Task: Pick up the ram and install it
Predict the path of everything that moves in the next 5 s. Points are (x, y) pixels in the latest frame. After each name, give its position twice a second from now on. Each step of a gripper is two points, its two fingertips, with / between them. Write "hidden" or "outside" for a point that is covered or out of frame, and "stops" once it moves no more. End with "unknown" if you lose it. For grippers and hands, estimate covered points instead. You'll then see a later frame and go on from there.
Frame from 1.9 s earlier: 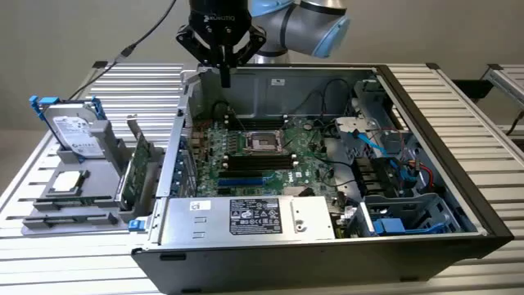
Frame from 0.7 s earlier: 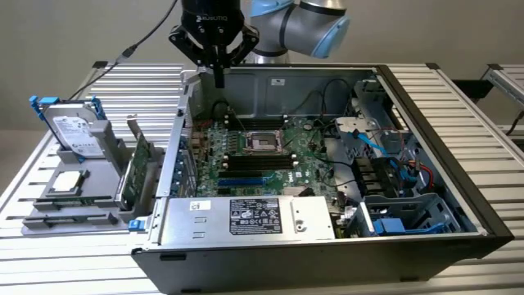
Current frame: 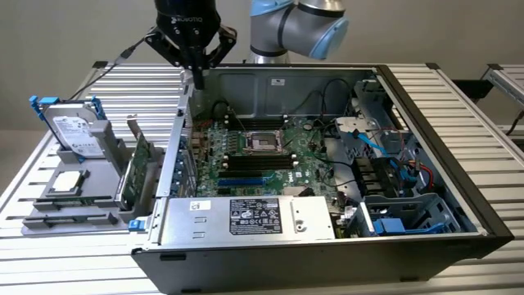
gripper: (200, 86)/(199, 86) (186, 88)/(186, 88) (172, 92)/(172, 92) (162, 94)/(161, 94) (151, 97)/(150, 97) (140, 99)/(140, 99) (131, 101)/(131, 101) (121, 103)/(121, 103) (110, 105)/(110, 105) (100, 107)/(99, 107) (91, 110)/(90, 110)

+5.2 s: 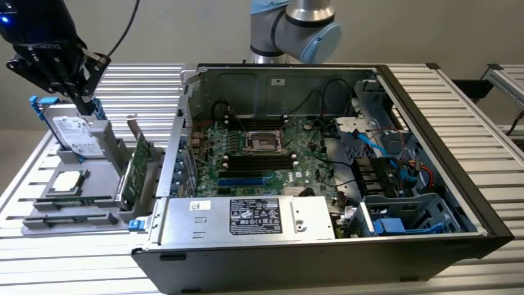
gripper: (88, 112)/(88, 112) (82, 117)/(81, 117) (75, 121)/(75, 121) (68, 125)/(68, 125) (62, 128)/(62, 128) (57, 131)/(57, 131) (52, 134)/(51, 134) stops

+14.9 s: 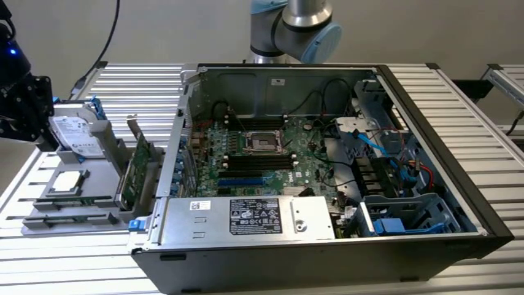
gripper: (51, 149)/(51, 149) (51, 146)/(47, 153) (48, 148)/(42, 157) (48, 154)/(42, 164) (49, 160)/(44, 170) (51, 164)/(46, 174) (53, 169)/(48, 179) (55, 173)/(50, 183) (57, 177)/(52, 187) (59, 181)/(54, 191) (61, 185)/(56, 196)

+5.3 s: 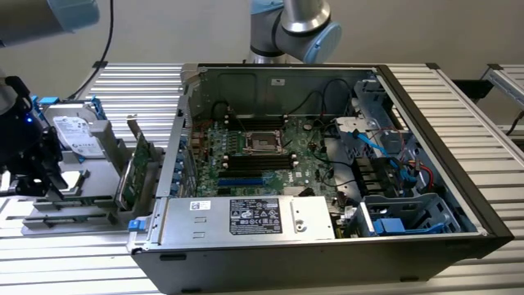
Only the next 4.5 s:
gripper: (62, 188)/(57, 199) (63, 194)/(59, 204) (64, 199)/(60, 209) (66, 203)/(62, 214) (68, 207)/(64, 217) (70, 210)/(66, 220) (71, 212)/(68, 223) (73, 215)/(70, 225) stops

